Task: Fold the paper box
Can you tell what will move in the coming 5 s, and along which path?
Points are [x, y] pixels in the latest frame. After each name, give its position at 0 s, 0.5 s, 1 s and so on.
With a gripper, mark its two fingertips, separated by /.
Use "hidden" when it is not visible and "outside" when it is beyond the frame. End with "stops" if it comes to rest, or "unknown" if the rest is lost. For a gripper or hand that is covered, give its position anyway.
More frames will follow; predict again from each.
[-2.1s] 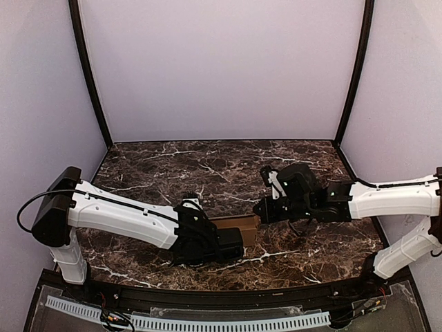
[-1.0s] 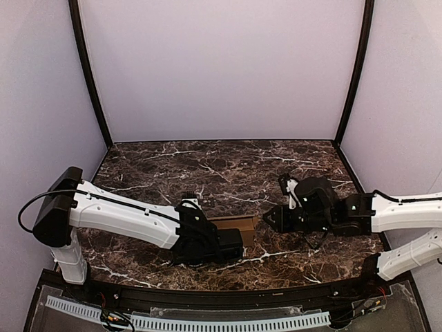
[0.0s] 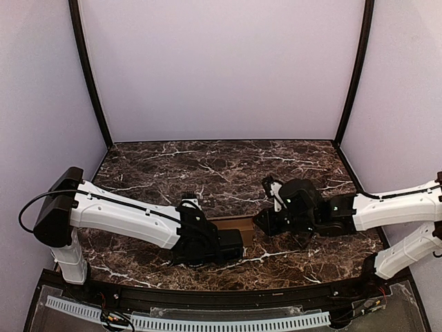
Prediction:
brown cardboard box: [225, 234] [224, 234] [222, 234] [221, 235] [220, 235] [220, 235] [222, 235] [225, 239] [225, 241] [225, 242] [230, 250]
robot's left gripper: [189, 228]/[189, 228] [187, 229]/[188, 228] [185, 229]/[186, 229] [184, 229]/[185, 229] [183, 229]/[183, 229] [175, 230]/[183, 231] [172, 232]/[191, 235] [170, 234]/[198, 242] [174, 236]/[202, 246] [196, 229]/[197, 230] [197, 242]/[197, 242]
robot's right gripper: [253, 220]/[258, 219] [251, 218]/[252, 218] [248, 220]/[248, 220] [246, 225]/[246, 225] [244, 227]/[246, 226] [244, 230]/[253, 227] [247, 225]/[258, 222] [239, 215]/[251, 211] [234, 217]/[243, 213] [235, 217]/[236, 216] [239, 226]/[239, 226]

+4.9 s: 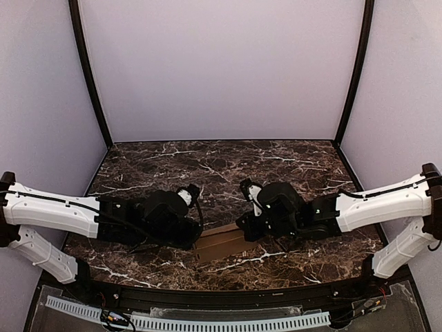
brown cardboard box: [226, 243] [240, 272] [243, 272] [243, 273] [238, 271] [228, 267] [226, 263] [226, 260] [226, 260] [225, 261] [222, 264]
robot's left gripper: [199, 229]/[199, 229] [187, 251]/[188, 251] [193, 237]/[195, 238] [206, 236]/[207, 236] [216, 249]/[216, 249] [218, 256]/[219, 256] [215, 254]/[216, 254] [211, 249]/[212, 250] [209, 232]/[210, 232] [214, 234]/[214, 234] [219, 236]/[219, 236]
robot's right gripper: [237, 222]/[237, 222] [239, 228]/[240, 228] [238, 222]/[240, 221] [261, 265]/[261, 265] [264, 283]/[264, 283] [254, 277]/[255, 277] [244, 269]/[245, 269] [249, 262]/[249, 262] [265, 245]/[266, 245] [262, 240]/[262, 240] [251, 242]/[252, 242]

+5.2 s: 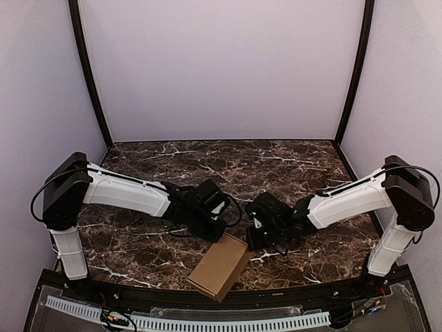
brown cardboard box: [221, 266] [221, 266] [219, 266] [220, 258] [227, 243] [229, 237] stops
robot's left gripper: [220, 237]/[221, 237] [206, 234]/[206, 234] [196, 257]/[196, 257] [205, 252]/[206, 252] [213, 242]/[213, 242] [198, 240]/[199, 240] [204, 258]/[206, 258] [210, 261]/[212, 262] [214, 262]/[214, 262] [204, 257]/[209, 258] [201, 226]/[205, 226]
robot's right gripper: [248, 243]/[248, 243] [254, 238]/[254, 238] [247, 276]/[247, 276] [234, 269]/[234, 269] [247, 235]/[247, 235] [256, 238]/[256, 238] [255, 257]/[256, 257] [251, 260]/[251, 260] [247, 260]/[247, 260] [253, 256]/[253, 256] [255, 247]/[255, 247]

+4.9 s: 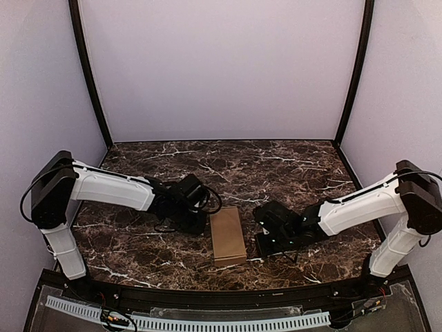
brown cardboard box: [228, 236] [222, 236] [219, 237] [219, 237] [220, 237] [222, 237] [221, 236] [219, 235] [223, 237] [229, 242] [229, 243]
robot's left gripper: [198, 230]/[203, 230] [212, 216]/[215, 216] [211, 218]/[214, 219] [205, 209]/[209, 210] [212, 216]/[221, 220] [217, 215]/[226, 220] [218, 216]/[226, 220] [222, 216]/[228, 220] [223, 217]/[230, 221] [226, 220]/[234, 225] [213, 204]/[227, 212]
robot's right gripper: [257, 247]/[258, 247] [233, 257]/[233, 257] [217, 256]/[217, 256] [249, 253]/[249, 253] [259, 248]/[264, 246] [257, 246]/[260, 244] [255, 243]/[255, 243] [252, 240]/[253, 240] [252, 230]/[253, 230] [255, 231]/[262, 227] [260, 222]/[270, 216]

